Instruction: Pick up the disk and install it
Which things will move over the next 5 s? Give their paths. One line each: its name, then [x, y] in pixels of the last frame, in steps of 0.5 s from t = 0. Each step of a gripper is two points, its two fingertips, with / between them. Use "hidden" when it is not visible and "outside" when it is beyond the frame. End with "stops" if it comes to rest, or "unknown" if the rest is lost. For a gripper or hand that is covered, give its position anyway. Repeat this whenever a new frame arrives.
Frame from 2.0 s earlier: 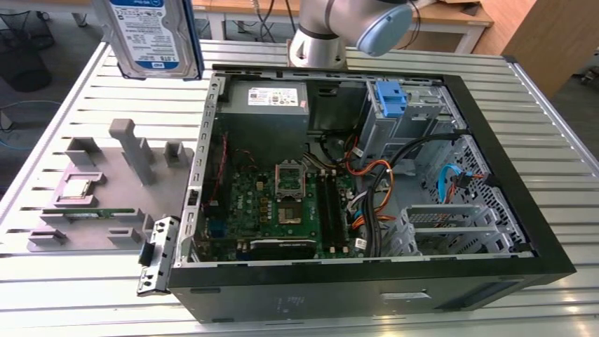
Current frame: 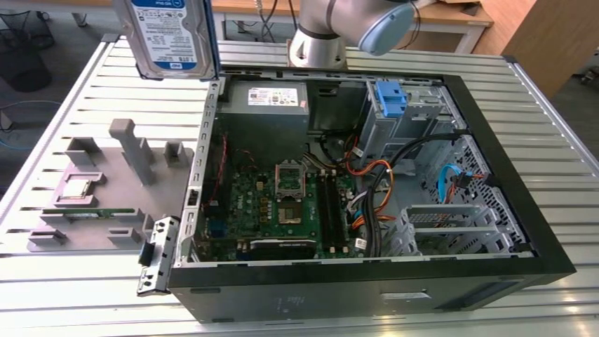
hard disk in blue caddy: [167, 20] [171, 20] [176, 20] [181, 20] [185, 20] [190, 20] [195, 20] [199, 21] [204, 21] [209, 21] [213, 21]
gripper: outside outside outside outside outside outside outside outside outside outside/[205, 0] outside/[209, 0]

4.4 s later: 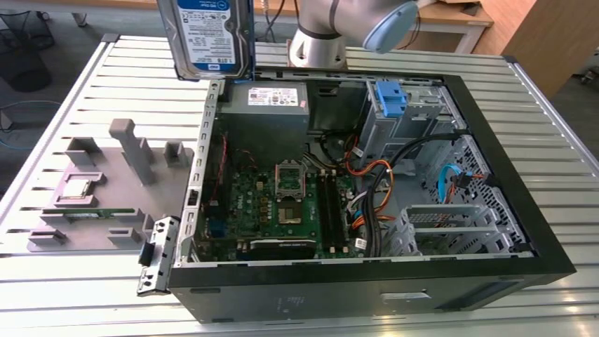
hard disk in blue caddy: [208, 21] [212, 21] [216, 21] [220, 21] [224, 22] [228, 22] [232, 22] [235, 22] [239, 22] [242, 22] [246, 23]
gripper: outside/[204, 0] outside/[208, 0] outside/[213, 0] outside/[217, 1] outside/[221, 1] outside/[225, 1] outside/[230, 1] outside/[234, 1] outside/[238, 1] outside/[242, 2] outside/[246, 2]

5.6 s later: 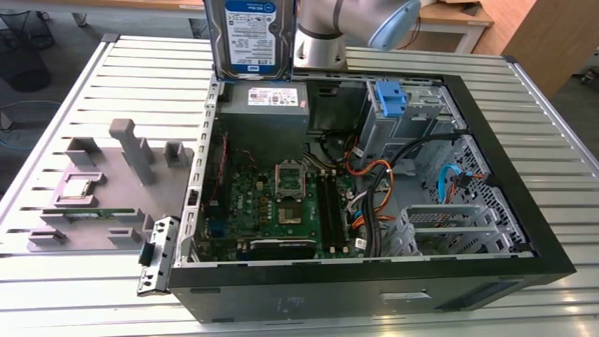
hard disk in blue caddy: [251, 23] [254, 23] [257, 24] [260, 24] [263, 24] [268, 25] [273, 26] [279, 26] [281, 27] stops
gripper: outside/[251, 2] outside/[254, 2] outside/[258, 2] outside/[261, 2] outside/[265, 2] outside/[269, 3] outside/[275, 3] outside/[281, 3] outside/[283, 4] stops

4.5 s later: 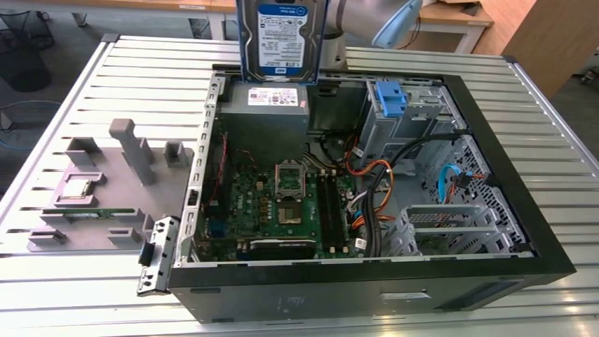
hard disk in blue caddy: [282, 28] [282, 29] [283, 31] [283, 32] [284, 33] [284, 34] [286, 36] [289, 37] [295, 38] [300, 40] [304, 41]
gripper: outside/[284, 5] outside/[285, 7] outside/[286, 9] outside/[286, 10] outside/[286, 10] [286, 1]/[286, 12] [287, 2]/[288, 13] [292, 3]/[293, 14] [298, 4]/[299, 15] [303, 5]/[305, 17] [308, 6]/[310, 18]

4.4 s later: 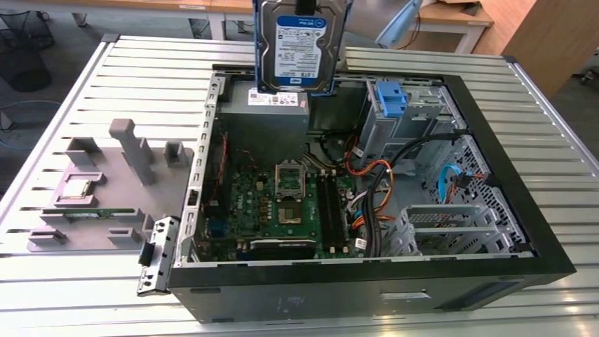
hard disk in blue caddy: [299, 39] [303, 41] [307, 43] [310, 44] [314, 46] [317, 48] [321, 50] [323, 51] [325, 52] stops
gripper: [302, 5]/[304, 16] [307, 6]/[309, 18] [311, 8]/[313, 20] [315, 10]/[317, 22] [318, 12]/[320, 24] [321, 13]/[323, 25] [324, 15]/[326, 27] [327, 16]/[329, 28] [329, 18]/[332, 30] [331, 19]/[334, 31] [334, 20]/[336, 32]

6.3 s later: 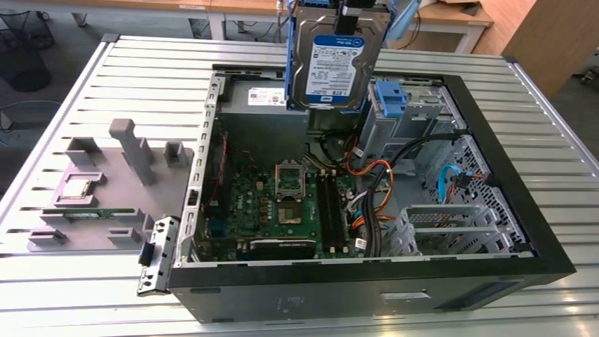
hard disk in blue caddy: [335, 58] [337, 59] [339, 60] [341, 62] [342, 65] [343, 69] [345, 71] [346, 73] [347, 76] stops
gripper: [339, 22]/[342, 35] [341, 23]/[344, 36] [343, 24]/[346, 37] [345, 26]/[348, 39] [347, 29]/[350, 42] [348, 32]/[352, 45] [350, 34]/[353, 48] [351, 37]/[354, 50] [352, 39]/[356, 53] [353, 41]/[357, 55] [354, 43]/[358, 57]

